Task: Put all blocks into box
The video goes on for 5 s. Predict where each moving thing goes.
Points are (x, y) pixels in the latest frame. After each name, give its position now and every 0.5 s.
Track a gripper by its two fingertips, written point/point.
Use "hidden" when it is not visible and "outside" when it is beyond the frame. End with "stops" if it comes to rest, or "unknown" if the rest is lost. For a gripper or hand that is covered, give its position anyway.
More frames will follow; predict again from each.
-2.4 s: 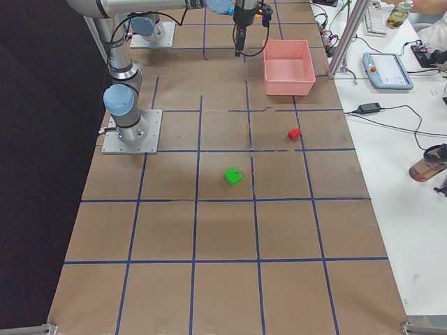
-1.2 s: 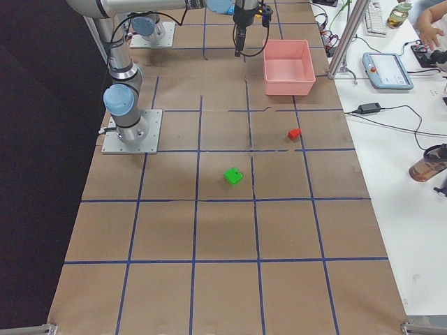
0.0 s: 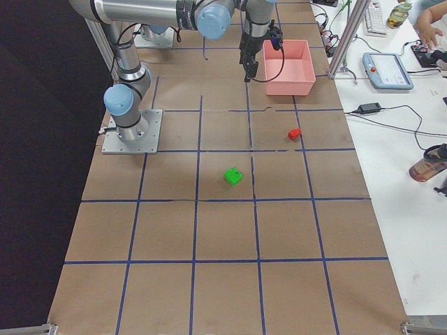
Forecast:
green block: (233, 176) (233, 176) (233, 176) (233, 176) (233, 176) (233, 176) (233, 176) (233, 176) (232, 175) (239, 162) (254, 134)
blue block: hidden hidden hidden (226, 10) (226, 10) (226, 10) hidden hidden (281, 25) (281, 25) hidden
robot's left gripper: outside outside (231, 2)/(228, 8) (229, 11)/(226, 17) (229, 13)/(226, 17) (230, 10)/(228, 14) outside/(239, 2) (263, 1)/(263, 6) (280, 20)/(283, 26) (286, 40)/(289, 47) (284, 32)/(287, 41)
robot's right gripper: (242, 65)/(246, 81) (232, 112)/(243, 131) (223, 143)/(236, 160) (226, 162)/(238, 179) (225, 167)/(236, 184) (224, 169)/(235, 186) (224, 170)/(235, 186) (227, 166)/(238, 182) (227, 168)/(238, 181) (232, 169)/(242, 180) (252, 152)/(262, 162)

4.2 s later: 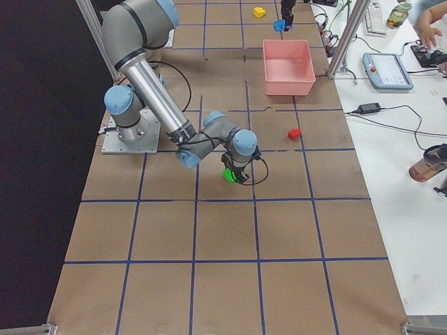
green block: (231, 175) (246, 148) (261, 121) (273, 95) (277, 72) (279, 65) (280, 70) (281, 75) stops
blue block: (281, 25) hidden hidden hidden hidden hidden hidden (282, 59) hidden hidden (282, 59)
yellow block: (259, 12) (259, 12) (259, 12) (259, 12) hidden hidden hidden hidden hidden (261, 6) (263, 2)
robot's left gripper: (285, 32)/(288, 38) (285, 39)/(288, 48) (280, 22)/(283, 30) (267, 6)/(264, 13) (262, 0)/(253, 5) (266, 5)/(256, 9) (265, 12)/(255, 17) (262, 16)/(253, 20) (260, 17)/(257, 19) (261, 14)/(258, 15) (262, 10)/(260, 11)
robot's right gripper: (228, 170)/(237, 181) (242, 165)/(252, 175) (261, 132)/(270, 143) (276, 85)/(281, 96) (281, 61)/(284, 71) (282, 68)/(283, 77) (283, 64)/(283, 77) (283, 54)/(284, 67) (291, 63)/(294, 77) (296, 89)/(306, 103) (300, 115)/(313, 128)

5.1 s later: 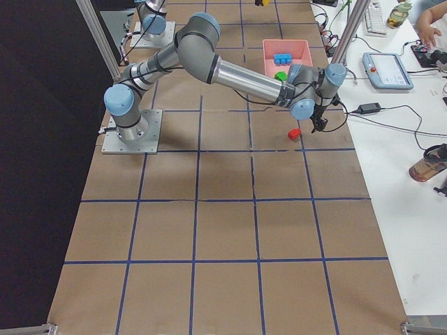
red block: (294, 133) (294, 133) (294, 134) (296, 132) (299, 120) (302, 109) (291, 78) hidden hidden hidden hidden
yellow block: (263, 1) (273, 8) (280, 20) (281, 38) hidden hidden (272, 68) stops
robot's left gripper: (263, 10)/(261, 11) (273, 12)/(272, 14) (280, 29)/(280, 31) (281, 45)/(281, 50) (281, 32)/(281, 41) (271, 6)/(273, 15) outside outside outside outside outside
robot's right gripper: (300, 118)/(313, 131) (293, 127)/(305, 140) (293, 130)/(301, 140) (294, 131)/(300, 138) (298, 131)/(302, 136) (303, 111)/(307, 117) (295, 75)/(298, 80) (285, 60)/(287, 64) (288, 67)/(289, 73) (289, 60)/(292, 72) (275, 48)/(278, 61)

